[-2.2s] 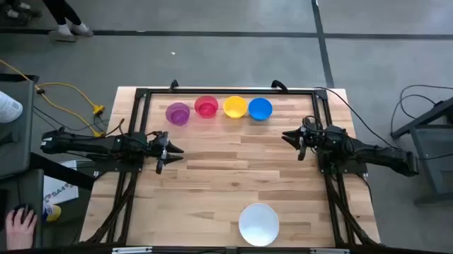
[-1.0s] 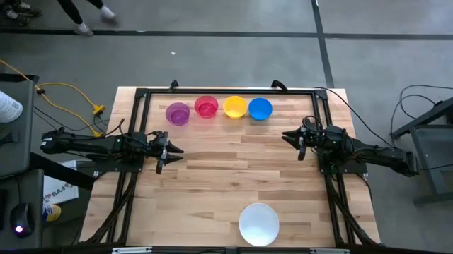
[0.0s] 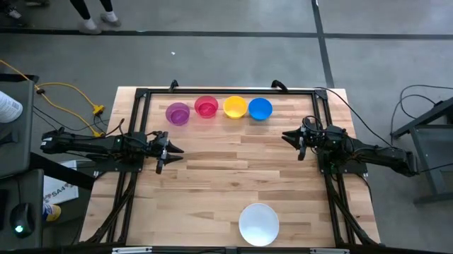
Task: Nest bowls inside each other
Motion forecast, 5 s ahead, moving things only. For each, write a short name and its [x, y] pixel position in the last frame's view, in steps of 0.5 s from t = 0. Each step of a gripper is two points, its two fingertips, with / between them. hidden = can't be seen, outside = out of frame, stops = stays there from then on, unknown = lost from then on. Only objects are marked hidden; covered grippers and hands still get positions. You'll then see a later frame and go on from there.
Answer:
robot's left gripper: [183, 154]/[183, 159] [183, 153]/[183, 159] [181, 139]/[183, 145] [187, 125]/[190, 131] [183, 115]/[186, 120] [182, 115]/[185, 119] [179, 119]/[183, 124] [177, 121]/[179, 126] stops

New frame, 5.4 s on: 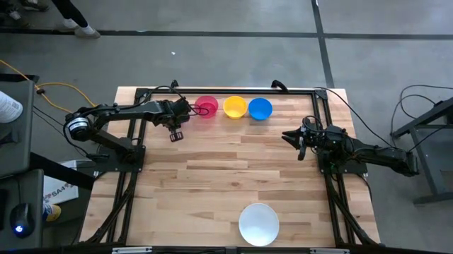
purple bowl: [178, 113] hidden hidden [194, 137] [210, 158] [225, 181] [234, 198] [244, 209] [252, 215] [254, 219] [255, 223]
robot's left gripper: [177, 123]/[177, 123] [179, 124]/[179, 124] [182, 130]/[182, 130] [192, 151]/[192, 151] [205, 172]/[205, 172] [218, 194]/[218, 194] [220, 207]/[220, 207] [229, 212]/[229, 212] [239, 217]/[239, 217] [240, 221]/[240, 221] [240, 224]/[240, 224]

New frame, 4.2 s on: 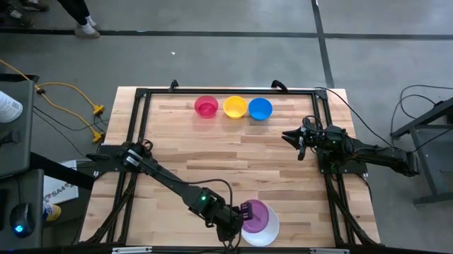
robot's left gripper: [240, 219]/[240, 219] [240, 223]/[240, 223] [240, 224]/[240, 224] [241, 224]/[241, 224] [244, 226]/[244, 226] [245, 224]/[245, 224] [236, 230]/[236, 230] [238, 232]/[238, 232] [243, 227]/[243, 227] [241, 226]/[241, 226] [240, 229]/[240, 229]
robot's right gripper: [281, 136]/[282, 133] [281, 136]/[282, 133] [281, 136]/[282, 133] [281, 136]/[282, 133] [281, 136]/[282, 133] [281, 136]/[282, 133] [281, 136]/[282, 133] [282, 135]/[282, 132] [285, 154]/[283, 151] [283, 188]/[280, 183] [280, 208]/[277, 204]

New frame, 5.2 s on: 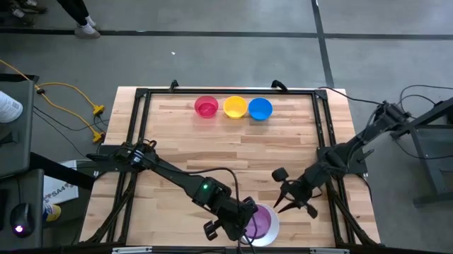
robot's left gripper: [240, 229]/[240, 229] [241, 230]/[241, 230] [241, 230]/[241, 230] [241, 230]/[241, 230] [242, 229]/[242, 229] [244, 228]/[244, 228] [244, 228]/[244, 228] [248, 222]/[246, 224] [250, 216]/[245, 221] [244, 205]/[239, 210] [234, 208]/[230, 214]
robot's right gripper: [277, 213]/[274, 209] [276, 218]/[272, 214] [273, 225]/[269, 221] [270, 227]/[267, 223] [270, 227]/[269, 227] [271, 228]/[268, 225] [270, 231]/[268, 229] [270, 231]/[270, 231] [268, 228]/[268, 228] [272, 230]/[272, 230] [267, 232]/[267, 232]

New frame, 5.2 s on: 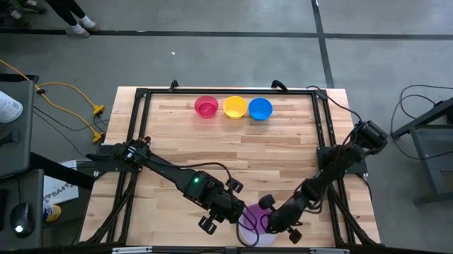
robot's left gripper: [233, 208]/[229, 213] [232, 209]/[229, 215] [232, 210]/[228, 216] [232, 210]/[228, 216] [221, 205]/[218, 211] [218, 190]/[216, 196] [211, 175]/[209, 181] [215, 163]/[213, 169] [211, 152]/[211, 158] [208, 125]/[209, 129] [204, 113]/[205, 118]
robot's right gripper: [266, 233]/[266, 233] [266, 236]/[266, 235] [264, 234]/[264, 233] [258, 223]/[258, 222] [259, 194]/[259, 193] [268, 186]/[268, 185] [280, 193]/[281, 193] [285, 192]/[285, 191] stops

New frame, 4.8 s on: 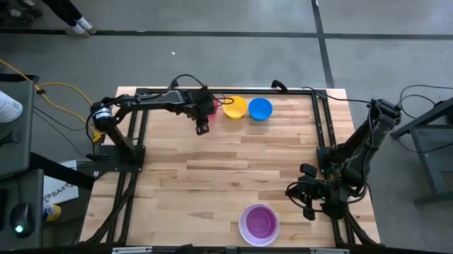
robot's left gripper: [206, 116]/[207, 121] [204, 113]/[204, 117] [198, 113]/[198, 118] [198, 110]/[198, 115] [198, 110]/[198, 115] [191, 91]/[194, 94] [193, 98]/[196, 101] [194, 100]/[197, 102] stops

